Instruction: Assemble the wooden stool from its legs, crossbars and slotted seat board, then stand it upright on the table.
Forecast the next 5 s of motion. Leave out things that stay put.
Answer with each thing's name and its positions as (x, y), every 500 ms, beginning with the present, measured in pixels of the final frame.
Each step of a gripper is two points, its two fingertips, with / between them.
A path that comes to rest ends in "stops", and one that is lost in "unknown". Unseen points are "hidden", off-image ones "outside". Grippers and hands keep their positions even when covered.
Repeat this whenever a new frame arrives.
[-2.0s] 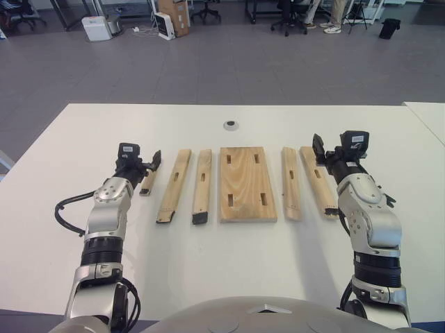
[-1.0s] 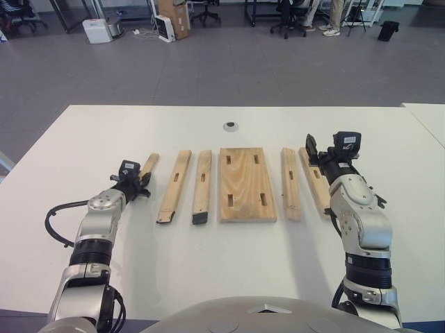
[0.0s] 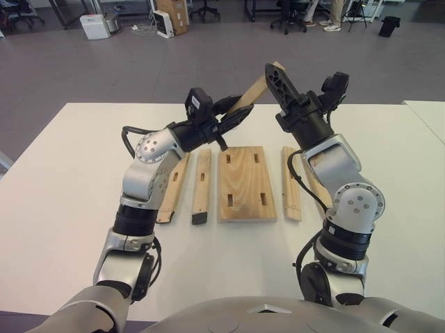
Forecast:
short wooden crossbar: (253, 92) (265, 97) (277, 113) (290, 137) (301, 157) (300, 161) (298, 162) (298, 163) (298, 163) (299, 161) (296, 139)
plain wooden stool leg: (291, 184) (291, 184) (292, 184) (292, 184) (292, 184) (293, 186) (292, 187) (292, 187) (291, 187) (290, 185) (276, 163)
left gripper: (243, 96)/(254, 105) (230, 85)/(243, 95) (217, 84)/(231, 93) (204, 89)/(218, 96) (193, 93)/(208, 99) (192, 91)/(207, 98) (192, 94)/(207, 101) (196, 100)/(211, 105) (200, 106)/(215, 111) (196, 106)/(211, 110) (195, 94)/(208, 95)
right gripper: (267, 64)/(277, 69) (275, 69)/(286, 72) (285, 87)/(296, 90) (295, 115)/(306, 117) (303, 139)/(314, 141) (300, 145)/(311, 147) (297, 147)/(309, 149) (289, 167)/(315, 166) (287, 186)/(314, 185) (289, 200)/(313, 197) (282, 184)/(299, 182)

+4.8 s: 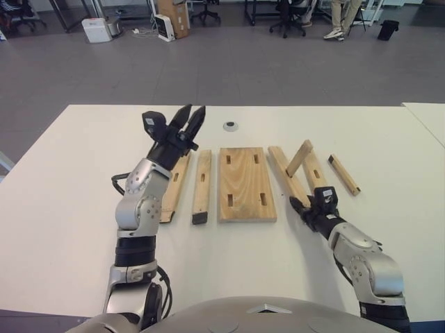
short wooden crossbar: (299, 158) (292, 118) (286, 78) (283, 82) (262, 85) (250, 128) (256, 167) stops
plain wooden stool leg: (290, 182) (261, 141) (232, 101) (228, 103) (214, 98) (208, 101) (226, 117) (248, 126) (269, 122) (285, 138) (290, 178)
left gripper: (191, 104)/(205, 105) (200, 83)/(210, 82) (209, 61)/(216, 58) (218, 67)/(217, 62) (207, 66)/(207, 62) (203, 72)/(206, 72) (224, 84)/(223, 85) (246, 89)/(242, 87) (212, 70)/(213, 75) (178, 63)/(183, 71) (164, 79)/(167, 85)
right gripper: (291, 197)/(309, 196) (272, 169)/(289, 166) (253, 142)/(269, 137) (254, 146)/(266, 140) (275, 140)/(286, 138) (306, 128)/(316, 131) (299, 126)/(305, 125) (259, 139)/(267, 133) (268, 135)/(281, 133) (278, 145)/(295, 146) (282, 169)/(303, 168)

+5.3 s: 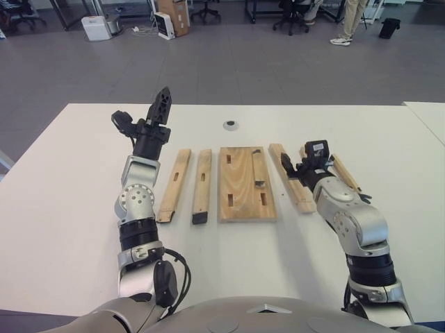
short wooden crossbar: (258, 169) (258, 169) (258, 169) (269, 145) (263, 134) (252, 126) (241, 119) (240, 130) (238, 142) (242, 151) (255, 145)
left gripper: (167, 87)/(170, 94) (172, 87)/(175, 95) (176, 89)/(180, 96) (189, 96)/(191, 103) (208, 105)/(210, 109) (227, 113)/(231, 115) (246, 122)/(252, 121) (244, 133)/(248, 136) (241, 144)/(245, 151) (245, 153)/(248, 162) (245, 143)/(247, 151)
right gripper: (282, 153)/(309, 151) (253, 171)/(277, 166) (253, 176)/(268, 174) (266, 155)/(280, 152) (262, 146)/(275, 142) (253, 142)/(266, 137) (244, 137)/(257, 132) (249, 143)/(259, 131) (255, 149)/(261, 130) (252, 148)/(258, 129) (251, 130)/(260, 120)

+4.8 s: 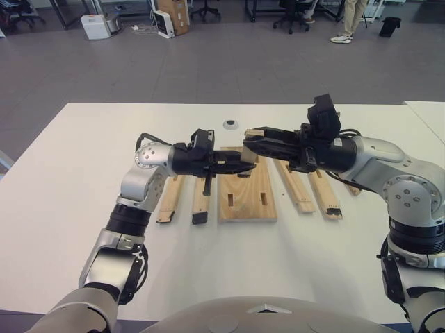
short wooden crossbar: (250, 153) (264, 132) (300, 146) (299, 151) (298, 156) stops
left gripper: (252, 156)/(256, 166) (234, 122)/(234, 130) (197, 116)/(205, 117) (201, 122)/(209, 123) (206, 129)/(213, 129) (206, 132)/(213, 131) (206, 133)/(214, 132) (208, 133)/(215, 133) (208, 135)/(216, 135) (206, 137)/(214, 136) (206, 138)/(213, 138)
right gripper: (243, 142)/(252, 129) (261, 112)/(273, 105) (303, 129)/(314, 131) (302, 136)/(313, 138) (300, 142)/(311, 144) (298, 142)/(310, 144) (298, 141)/(309, 142) (297, 140)/(308, 141) (295, 145)/(308, 145) (292, 160)/(311, 159) (289, 176)/(312, 173)

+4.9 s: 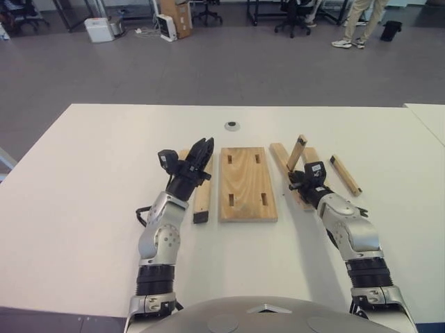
short wooden crossbar: (297, 153) (301, 161) (309, 159) (321, 78) (307, 88) (294, 97) (284, 109) (261, 131) (246, 152) (250, 163) (256, 173)
plain wooden stool leg: (292, 177) (291, 180) (296, 178) (266, 98) (254, 108) (243, 119) (238, 130) (219, 137) (208, 152) (213, 163) (218, 170)
left gripper: (205, 138)/(213, 137) (208, 140)/(216, 139) (209, 134)/(217, 134) (231, 95)/(236, 93) (239, 93)/(239, 89) (245, 91)/(242, 86) (239, 93)/(238, 91) (226, 107)/(225, 114) (217, 127)/(218, 140) (222, 139)/(223, 154) (228, 150)/(229, 167)
right gripper: (289, 172)/(313, 169) (289, 190)/(310, 187) (293, 189)/(311, 188) (263, 132)/(277, 126) (252, 142)/(265, 135) (244, 152)/(256, 144) (249, 157)/(264, 148) (286, 147)/(300, 145) (307, 142)/(321, 144) (303, 145)/(316, 146) (300, 146)/(313, 148)

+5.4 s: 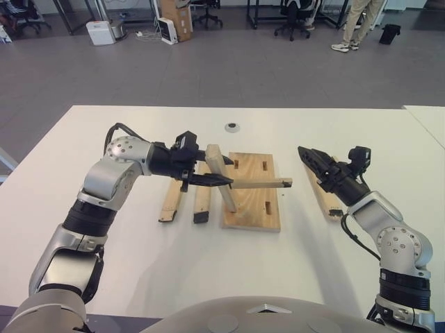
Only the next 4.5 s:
short wooden crossbar: (261, 183) (266, 180) (271, 177) stops
plain wooden stool leg: (222, 178) (228, 177) (233, 175) stops
wooden leg with black taped end: (202, 186) (201, 186) (199, 185) (198, 185) (197, 185) (194, 170) (208, 138) (275, 56) (298, 61) (320, 65)
wooden leg with black-edged tip: (175, 186) (175, 186) (175, 186) (174, 186) (172, 185) (163, 180) (155, 176) stops
slotted wooden seat board: (251, 191) (253, 189) (255, 187) stops
left gripper: (234, 162)/(234, 181) (228, 180)/(233, 197) (223, 197)/(233, 213) (208, 196)/(224, 210) (188, 184)/(208, 194) (183, 172)/(198, 181) (190, 147)/(200, 156) (228, 82)/(238, 93) (209, 74)/(216, 80) (189, 66)/(194, 68)
right gripper: (298, 146)/(311, 148) (304, 145)/(318, 148) (310, 143)/(324, 147) (311, 145)/(326, 149) (309, 150)/(324, 154) (309, 151)/(324, 156) (315, 127)/(330, 127) (336, 30)/(350, 10) (339, 30)/(352, 18) (341, 31)/(354, 27)

